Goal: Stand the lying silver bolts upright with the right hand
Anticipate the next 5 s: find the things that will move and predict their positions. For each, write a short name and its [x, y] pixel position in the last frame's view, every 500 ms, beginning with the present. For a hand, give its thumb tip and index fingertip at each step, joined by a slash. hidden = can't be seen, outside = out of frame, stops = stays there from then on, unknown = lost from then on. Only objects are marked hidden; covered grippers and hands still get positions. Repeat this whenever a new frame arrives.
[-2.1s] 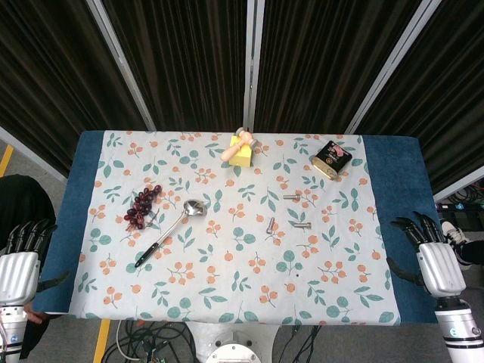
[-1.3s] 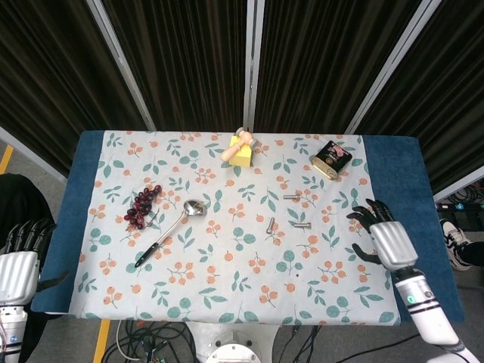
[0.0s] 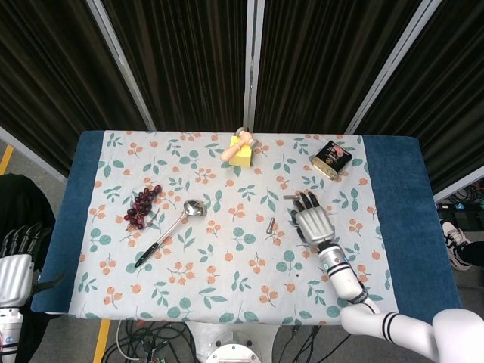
silver bolt: [302, 225] [302, 225] [314, 231] [315, 233] [315, 234] [314, 236] [314, 236] [314, 236] hidden hidden hidden
right robot hand: [297, 228]/[295, 222] [298, 228]/[296, 223] [315, 232]/[313, 226] [318, 234]/[315, 228] [317, 235]/[315, 229] [318, 237]/[314, 229] [312, 236]/[305, 224] [293, 226]/[283, 212] [278, 222]/[266, 209] stops

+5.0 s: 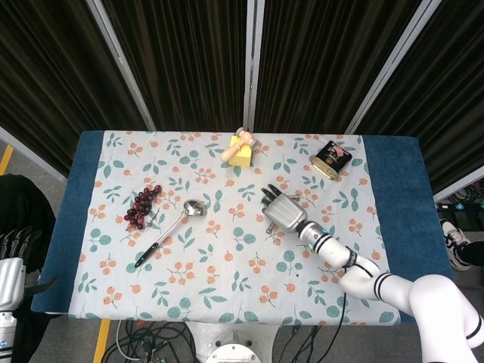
right robot hand: [275, 223]/[265, 213] [277, 221]/[268, 212] [279, 218]/[269, 210] [276, 220]/[264, 214] [274, 221]/[263, 216] [274, 222]/[263, 215] [275, 222]/[263, 215] [278, 220]/[265, 211] [290, 204]/[282, 191] [289, 201]/[280, 188] [290, 200]/[281, 190]

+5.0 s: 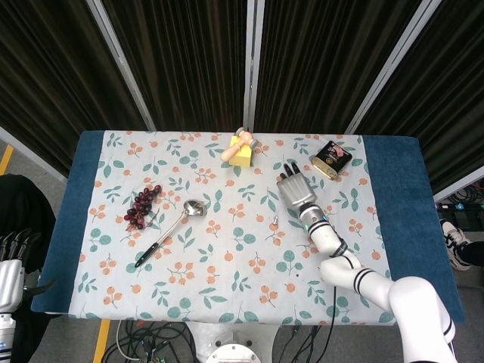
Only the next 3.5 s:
left robot hand: [54, 280]/[40, 234] [55, 280]/[41, 234] [56, 280]/[42, 234] [57, 279]/[43, 234] [56, 279]/[43, 233] [56, 279]/[42, 233] [57, 277]/[42, 231] [62, 270]/[48, 225]
right robot hand: [290, 200]/[281, 190] [290, 200]/[282, 191] [294, 199]/[289, 192] [296, 199]/[294, 193] [295, 198]/[292, 191] [293, 197]/[290, 189] [296, 203]/[289, 181] [365, 220]/[362, 190]

